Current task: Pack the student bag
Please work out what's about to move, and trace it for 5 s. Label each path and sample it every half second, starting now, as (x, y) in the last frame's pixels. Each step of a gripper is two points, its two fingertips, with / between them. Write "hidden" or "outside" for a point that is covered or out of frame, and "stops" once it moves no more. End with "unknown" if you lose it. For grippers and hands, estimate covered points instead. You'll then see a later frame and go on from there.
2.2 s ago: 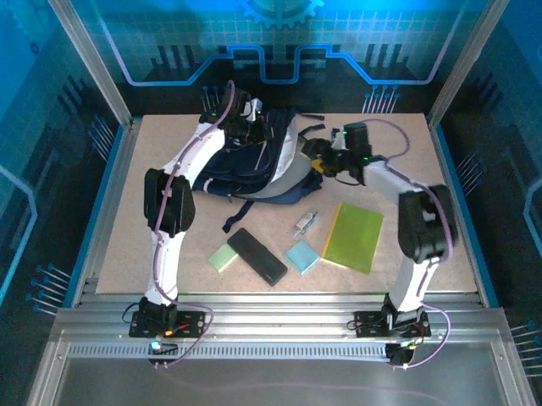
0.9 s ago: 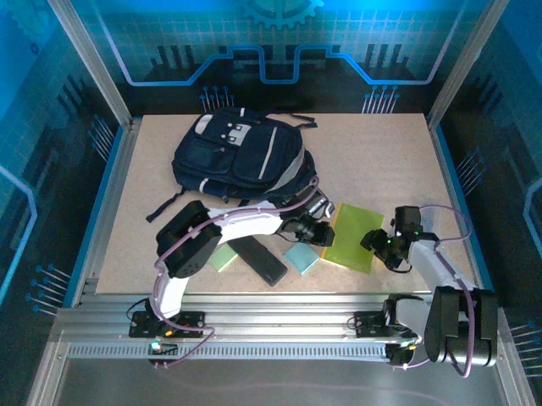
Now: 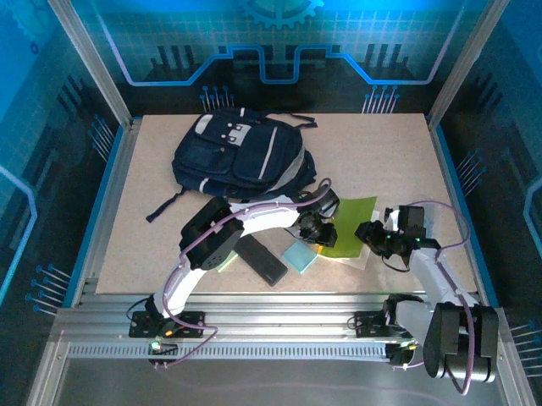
green notebook with yellow spine: (348, 230) (346, 228) (344, 224) (341, 216) (337, 199) (334, 182) (318, 164) (309, 163) (306, 166) (305, 164) (299, 160)
left gripper: (333, 240)/(319, 250) (333, 240)/(319, 250) (332, 240)/(319, 250) (328, 234)/(315, 245) (313, 203)/(299, 216) (298, 172)/(283, 187) (300, 160)/(287, 179) (297, 167)/(286, 183) (295, 169)/(286, 182) (293, 169)/(289, 176) (290, 164)/(287, 170)
right gripper: (356, 232)/(366, 243) (349, 224)/(361, 238) (344, 212)/(353, 222) (340, 200)/(347, 206) (344, 187)/(348, 192) (347, 174)/(350, 178) (333, 156)/(335, 162) (323, 157)/(325, 162) (322, 160)/(325, 165) (322, 158)/(327, 165) (315, 153)/(327, 170)

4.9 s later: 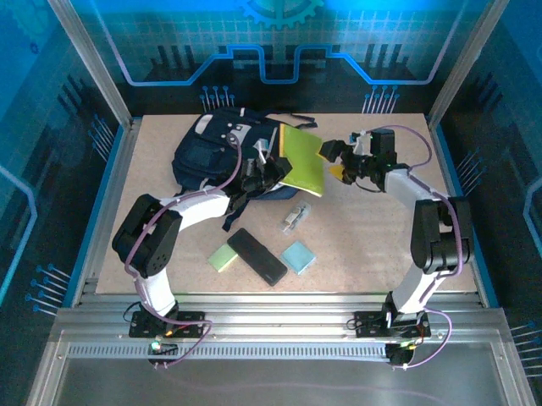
navy blue backpack: (244, 155) (244, 155) (244, 155) (244, 155) (244, 155) (244, 155) (246, 155) (252, 157) (254, 157) (255, 157) (259, 158)
green notebook with yellow spine: (301, 161) (291, 155) (281, 149) (305, 146) (355, 155) (365, 170) (354, 166) (324, 151) (277, 155) (265, 156) hidden
left gripper: (291, 165)/(288, 171) (284, 160)/(281, 166) (276, 155)/(274, 162) (279, 149)/(277, 159) (295, 150)/(290, 164) (300, 163)/(295, 171) (294, 159)/(292, 163) (290, 134)/(288, 139) (289, 132)/(287, 137) (289, 129)/(288, 134) (301, 128)/(298, 136)
right gripper: (318, 152)/(330, 170) (303, 155)/(312, 168) (289, 157)/(294, 166) (308, 158)/(311, 164) (357, 167)/(360, 172) (369, 181)/(371, 186) (358, 177)/(361, 181) (331, 161)/(334, 166) (287, 166)/(289, 171) (276, 164)/(279, 173) (318, 154)/(329, 165)

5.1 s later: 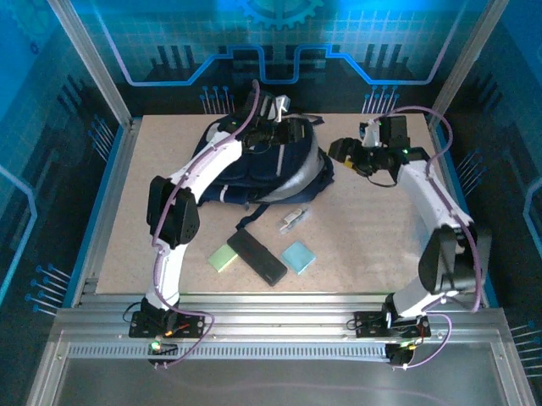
navy blue backpack: (260, 158) (260, 158) (260, 157) (260, 156) (260, 158) (260, 158) (260, 158) (263, 156) (270, 153) stops
left gripper: (304, 128)/(301, 136) (276, 147)/(273, 156) (248, 166)/(246, 175) (227, 182)/(225, 189) (229, 179)/(227, 184) (229, 182)/(227, 187) (229, 181)/(228, 186) (233, 177)/(231, 182) (236, 166)/(233, 175) (234, 165)/(226, 190) (247, 172)/(237, 196)
right gripper: (329, 151)/(341, 163) (304, 171)/(313, 181) (279, 190)/(285, 199) (255, 206)/(258, 214) (242, 202)/(244, 209) (245, 200)/(248, 204) (259, 201)/(262, 205) (282, 202)/(284, 206) (296, 201)/(299, 206) (268, 194)/(271, 200) (267, 202)/(271, 207)

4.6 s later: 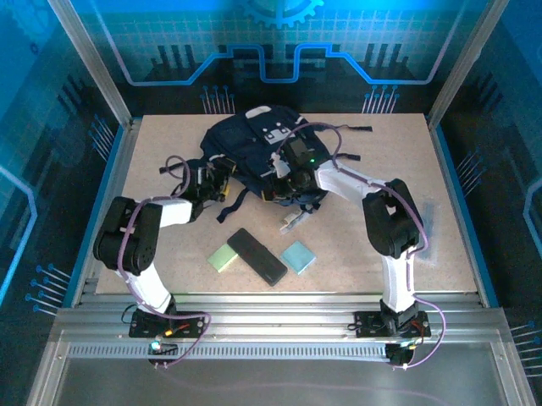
navy blue backpack: (268, 155) (268, 155) (268, 156) (274, 153) (281, 159) (278, 157) (277, 156) (272, 156) (266, 156) (259, 155) (249, 154)
left gripper: (234, 165)/(225, 193) (251, 174)/(240, 196) (252, 177)/(243, 193) (251, 167)/(242, 179) (240, 147)/(227, 173) (238, 168)/(228, 200) (241, 178)/(229, 203) (234, 176)/(222, 203) (223, 171)/(212, 203) (216, 170)/(206, 206) (219, 181)/(214, 213)
right gripper: (263, 192)/(266, 199) (268, 205)/(272, 209) (311, 196)/(313, 201) (303, 194)/(306, 199) (252, 195)/(255, 204) (242, 190)/(245, 200) (257, 200)/(260, 208) (264, 198)/(267, 205) (268, 191)/(271, 199) (265, 186)/(268, 194) (240, 189)/(243, 199)

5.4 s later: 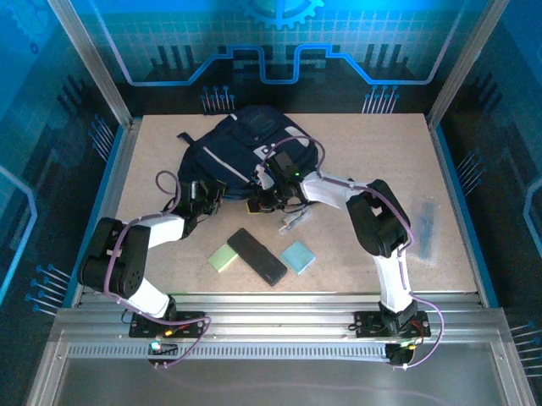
navy blue backpack: (249, 154) (256, 154) (256, 159) (256, 162) (257, 162) (256, 161) (255, 159) stops
left gripper: (225, 184)/(220, 201) (230, 182)/(225, 198) (218, 177)/(213, 193) (220, 171)/(210, 189) (231, 178)/(216, 200) (233, 183)/(217, 206) (231, 178)/(215, 202) (229, 173)/(213, 198) (227, 173)/(212, 193) (251, 170)/(235, 189) (261, 173)/(247, 193)
right gripper: (247, 203)/(250, 211) (278, 193)/(281, 199) (288, 193)/(297, 200) (267, 185)/(281, 194) (251, 183)/(267, 194) (253, 183)/(269, 195) (256, 179)/(271, 190) (260, 175)/(274, 185) (278, 171)/(291, 180) (297, 172)/(308, 181) (301, 173)/(311, 181)

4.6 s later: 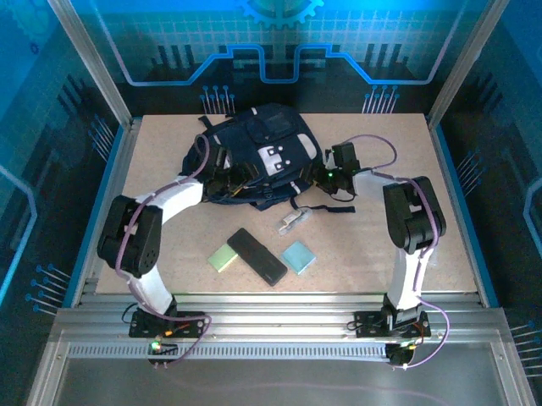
navy blue backpack: (252, 156) (252, 156) (253, 155) (253, 155) (253, 155) (253, 155) (257, 156) (265, 156) (271, 156) (274, 157) (278, 158)
left gripper: (257, 169)/(240, 188) (263, 173)/(249, 194) (268, 172)/(258, 188) (269, 177)/(264, 186) (268, 181)/(265, 185) (261, 183)/(258, 187) (259, 181)/(257, 185) (265, 177)/(262, 181) (270, 176)/(267, 180) (274, 177)/(272, 182) (259, 174)/(255, 180)
right gripper: (301, 173)/(312, 182) (301, 173)/(311, 181) (303, 173)/(309, 179) (305, 173)/(309, 178) (305, 174)/(309, 178) (305, 174)/(308, 178) (306, 169)/(312, 176) (308, 161)/(319, 172) (304, 163)/(316, 176) (296, 172)/(305, 184) (297, 178)/(305, 189)

